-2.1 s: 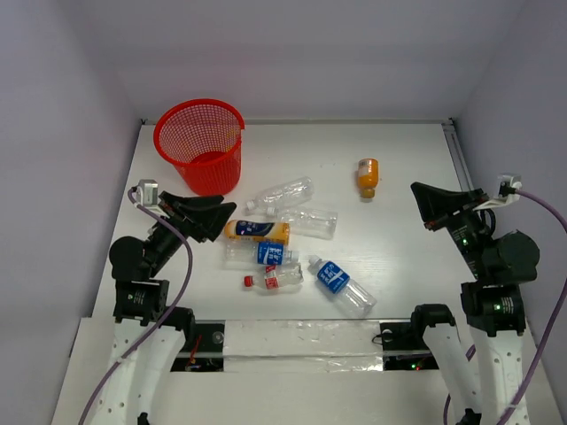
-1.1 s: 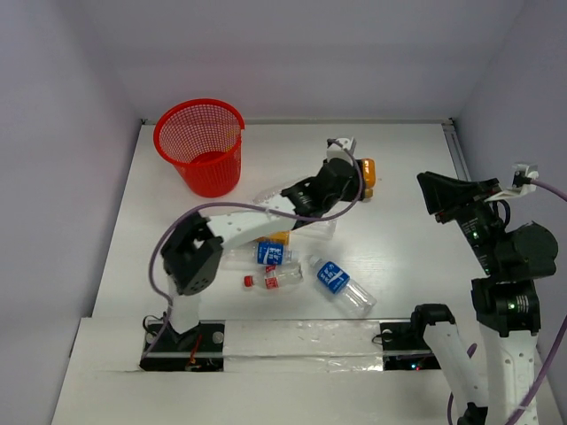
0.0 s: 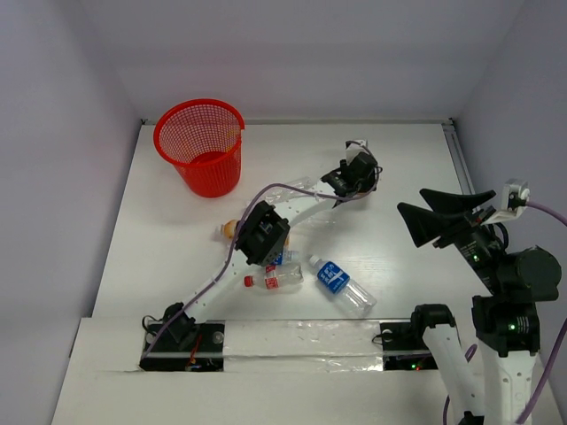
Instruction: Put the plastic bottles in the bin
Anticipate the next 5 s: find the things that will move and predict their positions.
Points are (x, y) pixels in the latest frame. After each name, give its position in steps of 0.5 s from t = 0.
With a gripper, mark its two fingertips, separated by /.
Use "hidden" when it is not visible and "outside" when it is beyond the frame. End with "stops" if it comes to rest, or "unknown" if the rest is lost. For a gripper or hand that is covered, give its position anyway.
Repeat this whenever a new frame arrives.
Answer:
small orange bottle: hidden (369, 179) (312, 82) (215, 107) (200, 139) (211, 154) hidden (207, 162) (206, 161) (211, 165) (214, 168)
clear bottle with blue label: (343, 285) (343, 285) (343, 285) (343, 285) (343, 285) (343, 285) (345, 284) (345, 257) (294, 147) (230, 118) (209, 128)
robot's left gripper: (358, 183)/(371, 182) (359, 187)/(375, 188) (302, 86)/(321, 84) (206, 133)/(220, 124) (195, 147)/(210, 135) (207, 138)/(227, 126) (269, 223)/(286, 225) (267, 250)/(292, 253) (247, 249)/(263, 247) (245, 265)/(262, 261) (243, 266)/(267, 263)
robot's right gripper: (402, 198)/(422, 187) (405, 194)/(410, 192) (385, 213)/(387, 212) (333, 252)/(342, 250) (324, 261)/(352, 256) (320, 273)/(348, 265) (322, 276)/(336, 271) (332, 247)/(350, 242) (282, 123)/(300, 122) (203, 89)/(219, 89) (199, 96)/(224, 96)

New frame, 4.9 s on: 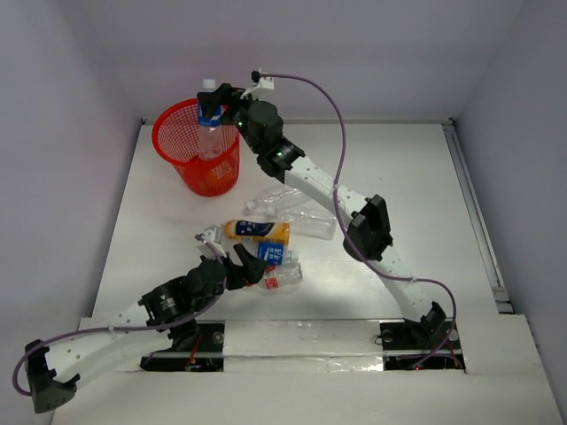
clear bottle with blue label: (210, 122) (204, 151) stops
small bottle with red cap and label: (276, 278) (276, 278) (276, 278) (276, 281) (282, 295) (287, 282) (264, 203) (212, 126) (200, 139) hidden hidden
clear bottle with blue label: (260, 253) (260, 253) (260, 253) (260, 251) (260, 251) (260, 251) (260, 253) (260, 253) (260, 255) (259, 263) (259, 271)
robot's left gripper: (243, 266)/(266, 262) (247, 261)/(275, 263) (263, 257)/(292, 266) (276, 266)/(302, 280) (280, 276)/(306, 290) (294, 276)/(308, 284) (253, 186)/(271, 185) (191, 110)/(208, 100) (174, 114)/(191, 105) (168, 117)/(192, 107) (173, 112)/(202, 100)
robot's right gripper: (199, 94)/(223, 95) (235, 100)/(235, 100) (273, 155)/(290, 150) (291, 157)/(313, 150) (297, 183)/(321, 176) (316, 188)/(325, 186) (341, 194)/(347, 192) (266, 237)/(281, 225) (243, 261)/(258, 242) (242, 268)/(256, 248) (236, 279)/(251, 256)

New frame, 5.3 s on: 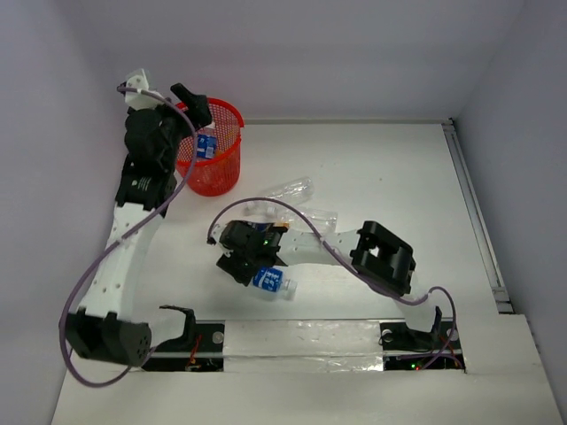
clear bottle with blue label: (259, 275) (255, 193) (231, 117) (219, 109) (208, 154) (206, 165) stops
tall orange bottle with navy label: (255, 231) (255, 231) (255, 231) (255, 231) (255, 231) (255, 231) (255, 231) (255, 231) (250, 222) (235, 191) (203, 140)
robot's left gripper: (176, 108)/(203, 96) (179, 167)/(200, 158) (195, 213)/(208, 203) (212, 241)/(230, 224) (229, 252)/(246, 234) (231, 248)/(247, 227) (225, 241)/(242, 218) (227, 234)/(239, 219) (222, 229)/(234, 217) (201, 181)/(216, 171) (155, 130)/(174, 118)
robot's right gripper: (239, 281)/(247, 267) (225, 221)/(237, 207) (213, 87)/(228, 85) (203, 92)/(217, 91) (199, 97)/(220, 92) (234, 129)/(255, 119) (247, 166)/(268, 150) (266, 191)/(287, 175) (294, 210)/(315, 195) (288, 222)/(307, 205) (285, 230)/(302, 214)

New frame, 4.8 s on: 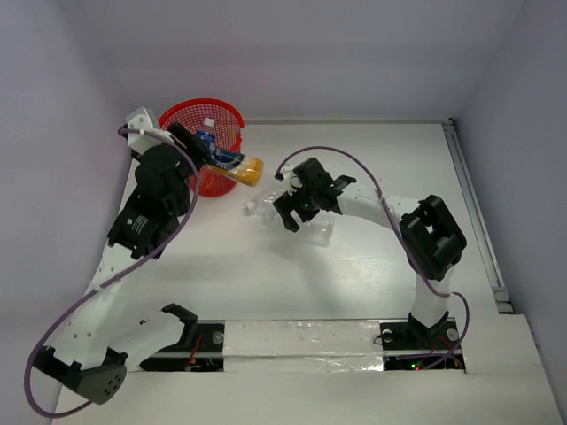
tall orange bottle with navy label: (220, 159) (185, 127) (166, 128) (162, 130) (178, 134) (176, 131) (203, 133) (207, 135) (203, 137) (206, 136) (209, 137)
clear unlabeled bottle: (301, 227) (299, 232) (294, 233) (292, 231) (289, 227) (288, 225) (278, 210) (232, 142) (196, 114) (185, 115) (184, 128)
robot's left gripper: (176, 147)/(195, 136) (149, 107)/(168, 96) (128, 106)/(146, 96) (136, 115)/(150, 108) (163, 112)/(177, 115) (159, 105)/(182, 99) (126, 50)/(167, 22) (181, 162)/(198, 155) (170, 172)/(187, 166) stops
robot's right gripper: (286, 227)/(303, 211) (287, 239)/(302, 226) (284, 234)/(297, 223) (281, 234)/(293, 223) (280, 234)/(290, 220) (278, 234)/(287, 219) (272, 227)/(280, 212) (221, 141)/(231, 134) (187, 108)/(198, 111) (178, 106)/(192, 113) (178, 126)/(196, 133)

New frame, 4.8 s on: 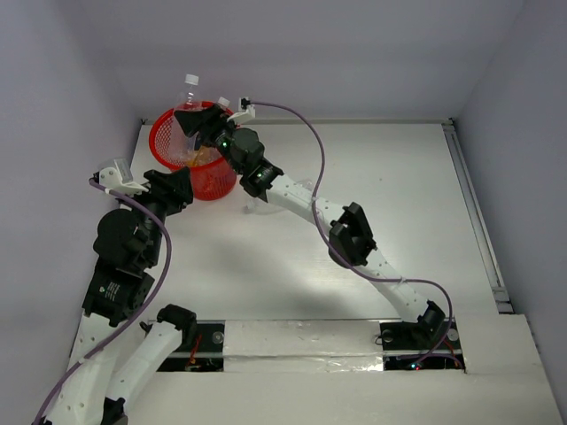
clear bottle with blue label: (209, 166) (211, 169) (218, 171) (219, 171) stops
tall orange bottle with navy label: (206, 136) (212, 137) (217, 139) stops
clear unlabeled bottle: (184, 120) (183, 138) (188, 143) (187, 143) (187, 143) (187, 143) (187, 143) (187, 143) (188, 143) stops
clear unlabeled bottle: (281, 197) (281, 197) (281, 197) (281, 197) (281, 197) (282, 196) (286, 170) (195, 135) (193, 137) (188, 151) (182, 155)
red mesh bin: (196, 150) (197, 151) (202, 156) stops
robot's left gripper: (169, 173)/(187, 166) (172, 173)/(190, 166) (202, 167)/(209, 164) (279, 174)/(286, 175) (290, 175)/(314, 189) (298, 185)/(314, 202) (308, 165)/(321, 174) (178, 75)/(200, 71) (174, 96)/(193, 89) (178, 123)/(194, 116) (175, 129)/(207, 114)
robot's right gripper: (177, 112)/(194, 119) (181, 133)/(200, 138) (226, 111)/(228, 112) (331, 144)/(331, 144) (370, 159)/(388, 163) (366, 163)/(385, 168) (366, 164)/(386, 168) (363, 167)/(382, 169) (358, 171)/(377, 172) (357, 174)/(375, 173) (350, 175)/(368, 174)

